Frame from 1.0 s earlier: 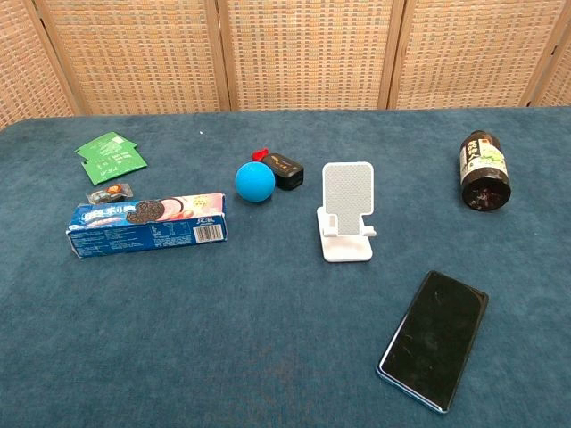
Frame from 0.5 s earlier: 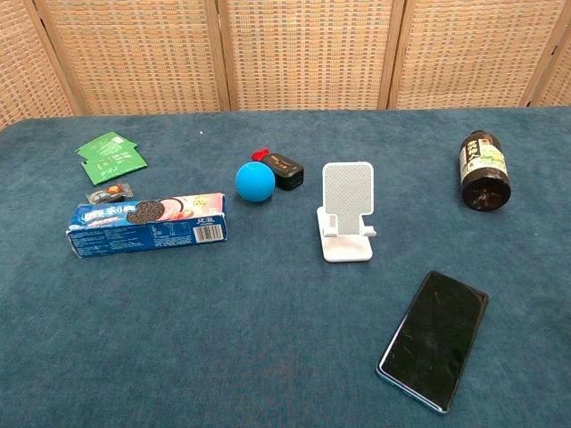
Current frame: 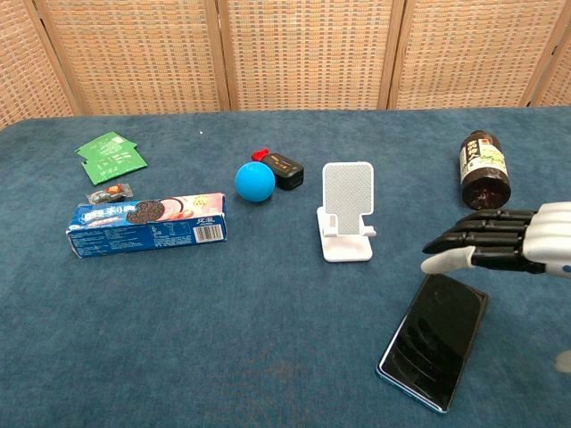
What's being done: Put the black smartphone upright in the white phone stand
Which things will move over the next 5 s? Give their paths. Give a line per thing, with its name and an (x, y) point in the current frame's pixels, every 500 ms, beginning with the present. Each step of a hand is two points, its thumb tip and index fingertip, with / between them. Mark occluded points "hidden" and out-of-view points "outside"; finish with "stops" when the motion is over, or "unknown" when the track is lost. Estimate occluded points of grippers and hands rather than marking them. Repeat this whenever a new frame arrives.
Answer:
black smartphone: (434, 339) (434, 339) (438, 341) (450, 315) (441, 227) (393, 138) (375, 152) (374, 163) (365, 166) (348, 169) (348, 169)
five-fingered robot hand: (558, 362)/(423, 267) (528, 385)/(392, 325) (506, 387)/(380, 334) (501, 358)/(389, 309) (476, 260)/(378, 227) (427, 159)/(330, 155) (400, 176)/(321, 186) (399, 183)/(323, 199) (396, 187)/(316, 209) (393, 181)/(299, 193) (471, 129)/(355, 111)

